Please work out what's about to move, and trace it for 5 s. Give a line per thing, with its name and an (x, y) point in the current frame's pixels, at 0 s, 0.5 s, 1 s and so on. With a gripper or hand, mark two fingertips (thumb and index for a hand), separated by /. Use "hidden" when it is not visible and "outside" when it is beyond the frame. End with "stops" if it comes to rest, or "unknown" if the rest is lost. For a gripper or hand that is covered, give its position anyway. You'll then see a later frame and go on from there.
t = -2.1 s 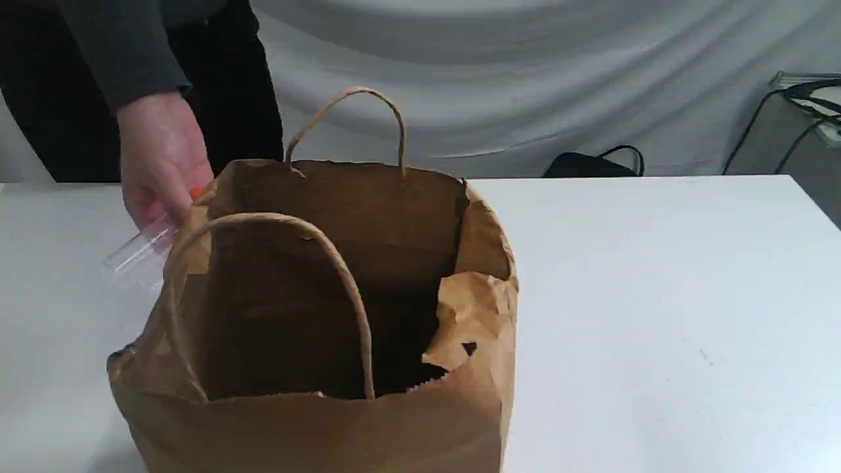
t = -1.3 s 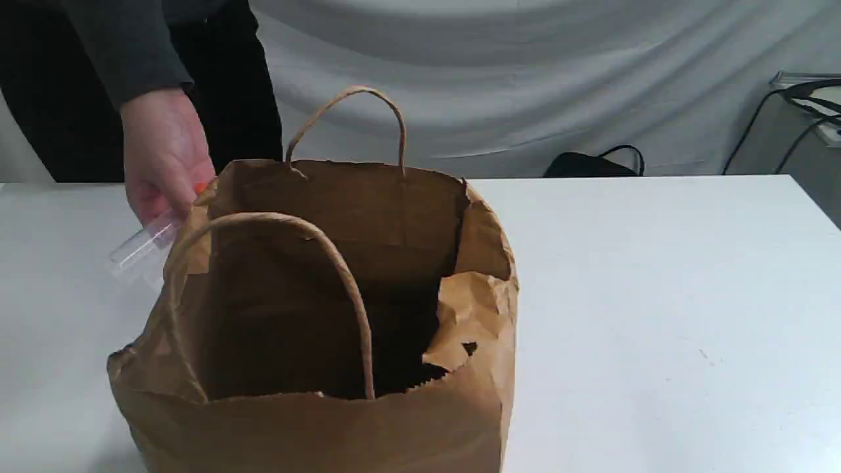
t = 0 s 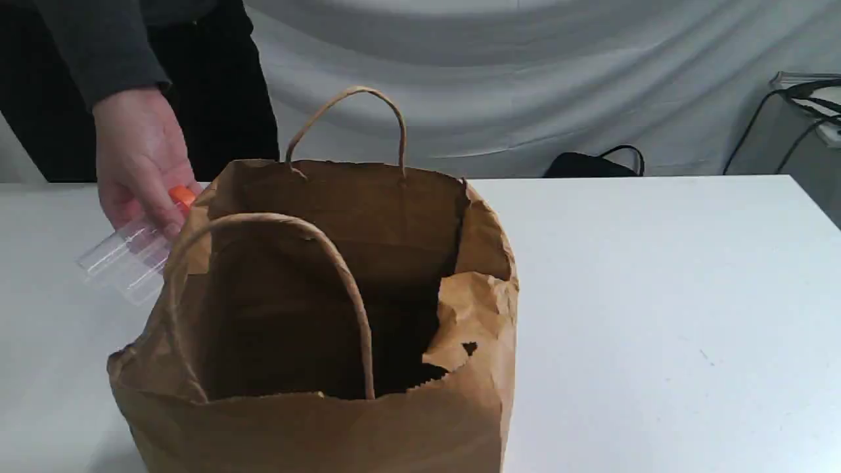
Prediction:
clear plastic tubes with orange cap: (139, 246) (131, 251) (139, 247) (141, 250) (143, 250) (146, 248) (143, 251) (146, 250) (155, 245) (163, 241) hidden
left gripper: outside outside outside outside outside outside outside (131, 79)/(131, 55) (192, 126)/(196, 104) (253, 173)/(261, 153) (279, 195)/(288, 177)
right gripper: outside (706, 68)/(706, 35) (478, 254)/(470, 221) (323, 311)/(378, 225) (290, 347)/(323, 297) (301, 344)/(326, 307) (300, 344)/(322, 313) (300, 344)/(322, 313) (300, 344)/(322, 313) (300, 344)/(322, 313) (290, 318)/(311, 287)
human hand: (175, 233)/(137, 242) (170, 239)/(129, 246) (175, 231)/(137, 242) (175, 234)/(137, 244) (177, 233)/(139, 243) (180, 231)/(142, 242) (176, 234)/(139, 244) (179, 230)/(142, 242) (186, 222)/(152, 238) (194, 213)/(162, 234) (195, 210)/(168, 230)

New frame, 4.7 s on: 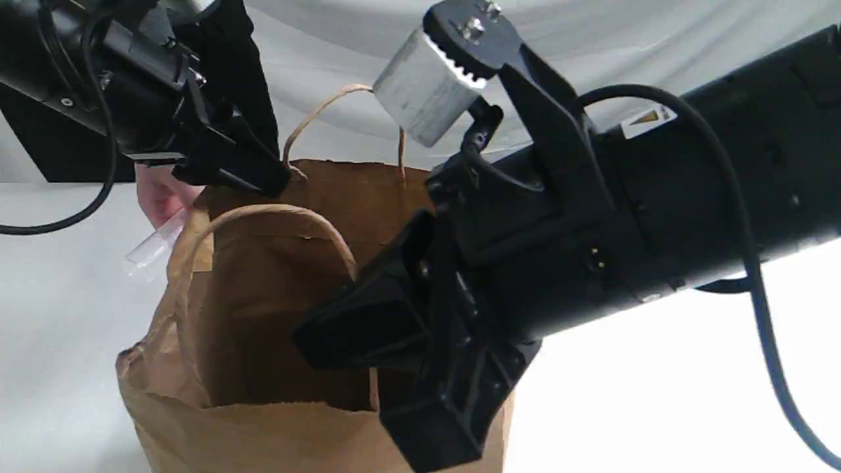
brown paper bag: (325, 340) (325, 341) (325, 341) (361, 335) (398, 328) (401, 330) (392, 292) (402, 285) (412, 284) (418, 294) (422, 298)
clear plastic tubes with orange cap: (167, 239) hidden hidden hidden (289, 18) hidden hidden hidden hidden hidden hidden
left gripper: (277, 192)/(286, 172) (279, 197)/(289, 180) (282, 203)/(291, 189) (281, 198)/(289, 185) (279, 192)/(286, 179) (284, 192)/(292, 179) (304, 138)/(313, 125) (321, 140)/(330, 126) (336, 146)/(345, 129) (346, 158)/(355, 140) (350, 164)/(358, 146)
right gripper: (300, 344)/(322, 313) (284, 300)/(304, 270) (269, 257)/(286, 227) (281, 164)/(282, 135) (300, 89)/(286, 60) (306, 93)/(292, 63) (319, 68)/(313, 39) (409, 141)/(405, 117) (476, 198)/(474, 177) (477, 208)/(476, 184) (475, 214)/(478, 185)
human hand: (197, 210)/(166, 233) (193, 210)/(169, 228) (189, 210)/(173, 224) outside (323, 120)/(328, 85) outside outside outside outside outside outside

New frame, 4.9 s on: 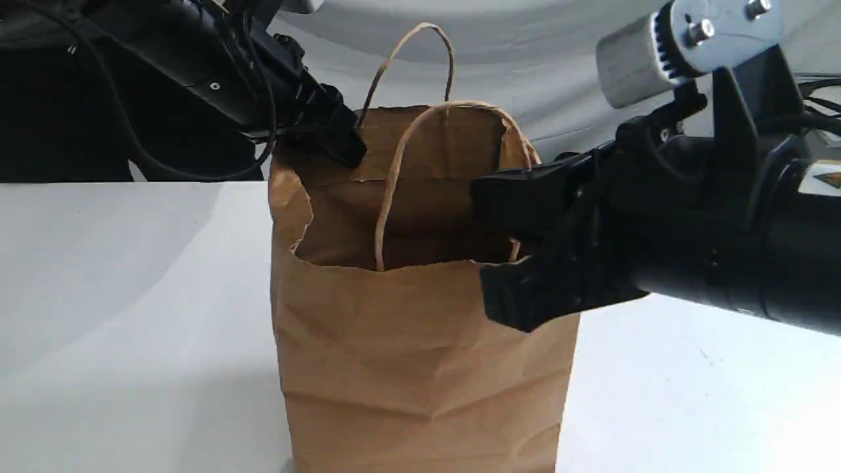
left gripper: (355, 164)/(363, 147) (330, 161)/(339, 143) (305, 157)/(316, 139) (271, 130)/(283, 110) (225, 160)/(235, 137) (160, 181)/(167, 152) outside outside outside outside outside
right gripper: (478, 214)/(476, 187) (464, 214)/(489, 177) (450, 213)/(503, 167) (485, 170)/(543, 125) (620, 109)/(639, 66) (723, 171)/(742, 118) (714, 361)/(724, 326) (702, 371)/(711, 336) outside outside outside

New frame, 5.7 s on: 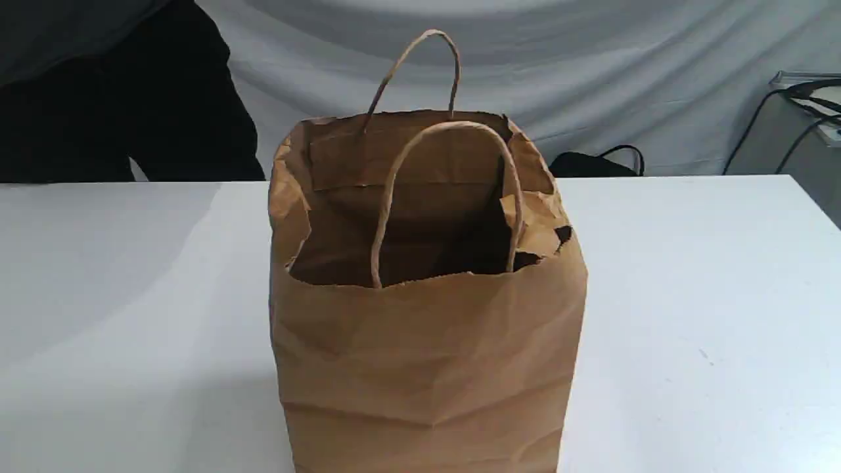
human hand: outside outside outside outside outside outside outside (25, 188)/(8, 189) (60, 159)/(51, 169) (95, 129)/(94, 149) outside

